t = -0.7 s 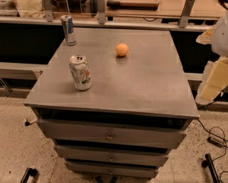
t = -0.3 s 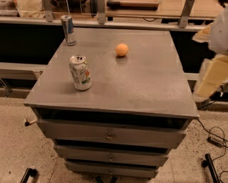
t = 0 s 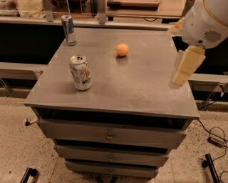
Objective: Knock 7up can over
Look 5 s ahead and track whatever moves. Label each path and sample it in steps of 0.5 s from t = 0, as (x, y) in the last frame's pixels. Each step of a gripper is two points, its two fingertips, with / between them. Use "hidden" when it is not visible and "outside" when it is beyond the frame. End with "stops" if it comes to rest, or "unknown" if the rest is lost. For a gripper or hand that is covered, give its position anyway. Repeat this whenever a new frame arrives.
white robot gripper with yellow fingers: (173, 87)/(168, 32) (125, 76)/(112, 28) (106, 78)/(93, 31) (103, 85)/(93, 37) (93, 84)/(92, 38) (84, 82)/(91, 39) (82, 87)/(89, 47) (81, 93)/(90, 56) (77, 92)/(85, 55) (71, 88)/(78, 56) (69, 82)/(74, 60)

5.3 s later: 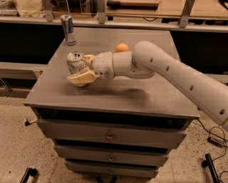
white and green 7up can: (78, 69) (91, 64) (104, 61) (116, 60) (128, 58) (135, 65) (142, 73) (141, 74) (141, 75) (140, 81) (139, 84)
white robot gripper with yellow fingers: (68, 79)/(73, 61) (82, 75)/(86, 59) (95, 73)/(97, 57) (107, 72)/(108, 56) (119, 70)/(120, 55) (128, 77)/(129, 61) (138, 83)/(138, 68) (137, 85)/(139, 66) (136, 87)/(139, 65) (138, 90)/(141, 60) (140, 90)/(144, 60)

